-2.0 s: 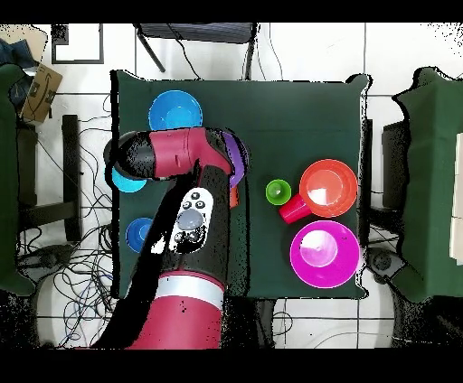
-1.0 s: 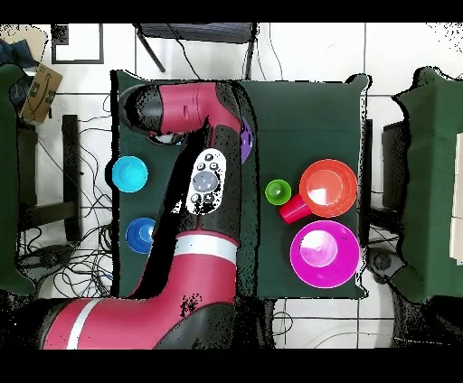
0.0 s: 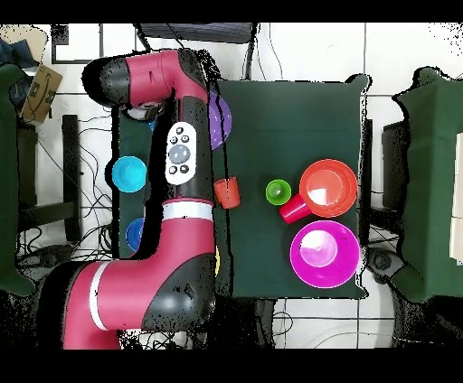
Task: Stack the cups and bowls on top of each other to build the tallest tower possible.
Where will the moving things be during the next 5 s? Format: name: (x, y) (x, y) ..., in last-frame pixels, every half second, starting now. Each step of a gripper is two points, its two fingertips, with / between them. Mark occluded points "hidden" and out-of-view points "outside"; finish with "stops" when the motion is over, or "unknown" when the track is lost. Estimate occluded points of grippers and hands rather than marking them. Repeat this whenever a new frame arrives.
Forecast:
purple bowl: (200, 121) (182, 116) (171, 111) (173, 110) (166, 120) (158, 121) (163, 111) (171, 111) stops
light blue bowl: (176, 116) hidden hidden hidden (167, 114) (162, 116) hidden hidden hidden hidden hidden
gripper: (171, 107)/(171, 107) (152, 106)/(152, 106) (141, 103)/(141, 103) (143, 105)/(143, 105) (134, 116)/(134, 116) (129, 115)/(129, 115) (133, 103)/(133, 103) (143, 103)/(143, 103) (143, 103)/(143, 103) (143, 104)/(143, 104) (144, 99)/(144, 99)

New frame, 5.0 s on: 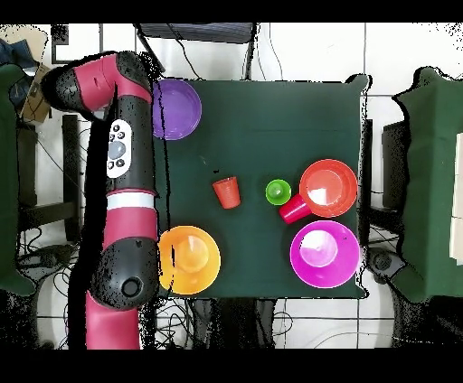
purple bowl: (171, 109) (173, 108) (181, 108) (191, 110) (203, 118) (222, 124) (231, 129) stops
gripper: (144, 99)/(144, 99) (146, 98)/(146, 98) (155, 98)/(155, 98) (164, 102)/(164, 102) (176, 113)/(176, 113) (195, 119)/(195, 119) (203, 125)/(203, 125) (205, 128)/(205, 128) (208, 120)/(208, 120) (208, 119)/(208, 119) (202, 119)/(212, 122)

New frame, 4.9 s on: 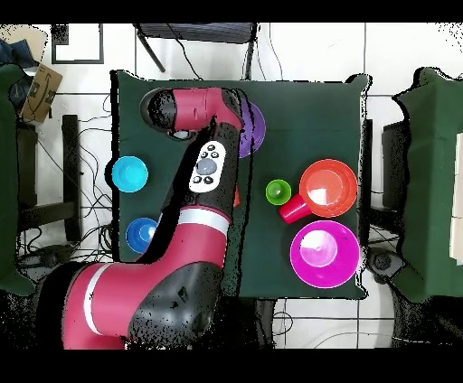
gripper: (206, 118)/(209, 119) (197, 118)/(209, 123) (196, 116)/(208, 120) (192, 115)/(205, 120) (187, 116)/(201, 121) (187, 131)/(201, 136) (190, 149)/(204, 153) (188, 162)/(201, 166) (194, 173)/(207, 176) (200, 172)/(213, 173) (204, 178)/(217, 179)

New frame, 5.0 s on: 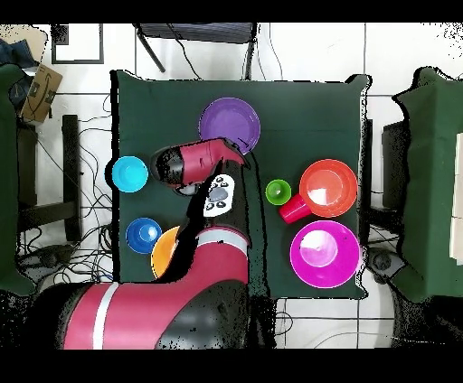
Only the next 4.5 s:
orange cup: hidden hidden (230, 196) (229, 199) (226, 203) (224, 204) (226, 204) (239, 215) hidden hidden
gripper: (205, 178)/(218, 180) (216, 185)/(229, 186) (220, 188)/(232, 190) (217, 190)/(229, 192) (209, 202)/(221, 203) (209, 213)/(222, 215) (217, 215)/(230, 216) (237, 220)/(250, 222) (256, 238)/(270, 240) (249, 230)/(263, 231)

